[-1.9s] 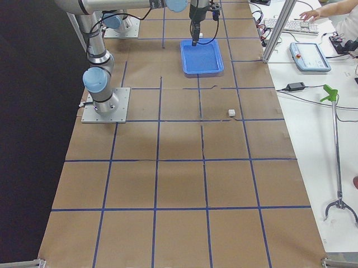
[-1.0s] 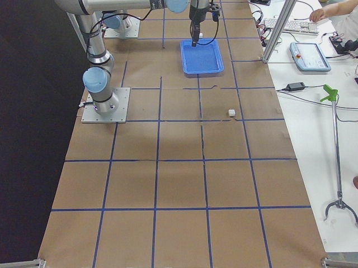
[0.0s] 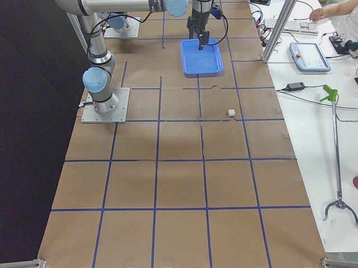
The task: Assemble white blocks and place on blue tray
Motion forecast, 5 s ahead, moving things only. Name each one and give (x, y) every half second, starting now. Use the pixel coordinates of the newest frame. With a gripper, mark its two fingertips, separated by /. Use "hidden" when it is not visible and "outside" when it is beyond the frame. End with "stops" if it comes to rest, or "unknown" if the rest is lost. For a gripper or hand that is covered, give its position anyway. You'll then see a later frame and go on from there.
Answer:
white block: hidden hidden hidden (201, 35) (201, 35) (202, 38) (203, 41) (201, 48) (198, 54) stops
robot's left gripper: (200, 10)/(202, 17) (199, 27)/(200, 33) (199, 32)/(199, 38) (200, 32)/(200, 37) (201, 33)/(201, 35) (206, 31)/(203, 33) (207, 38)/(202, 40) (202, 50)/(198, 51) (201, 54)/(196, 54) (205, 50)/(194, 51) (204, 30)/(191, 32)
robot's right gripper: (192, 40)/(200, 50) (198, 50)/(214, 56) (211, 65)/(228, 65) (224, 86)/(241, 84) (226, 101)/(242, 101) (225, 107)/(240, 105) (223, 112)/(237, 110) (224, 112)/(236, 111) (228, 112)/(234, 112) (230, 109)/(236, 108) (225, 96)/(231, 96)

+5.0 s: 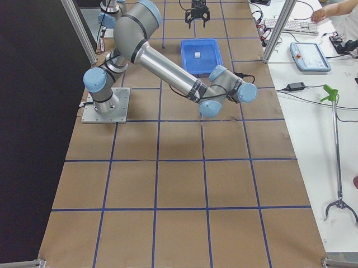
robot's left gripper: (203, 28)/(190, 29) (194, 2)/(181, 3) outside outside outside outside stops
robot's right gripper: (224, 95)/(230, 94) (210, 79)/(216, 79) (204, 67)/(209, 67) (198, 60)/(203, 59) (195, 60)/(200, 60) (196, 59)/(201, 59) stops

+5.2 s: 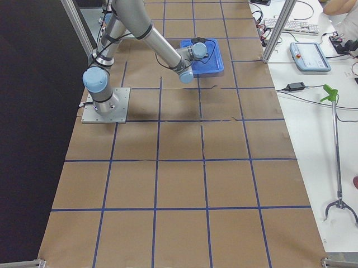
robot's right gripper: (195, 57)/(199, 57) (195, 57)/(199, 57) (194, 58)/(199, 58) (193, 58)/(201, 58) (193, 57)/(204, 57) (196, 55)/(209, 55) (203, 51)/(216, 53) (205, 49)/(217, 56) (200, 47)/(208, 58) (196, 41)/(198, 52) (195, 34)/(196, 46)

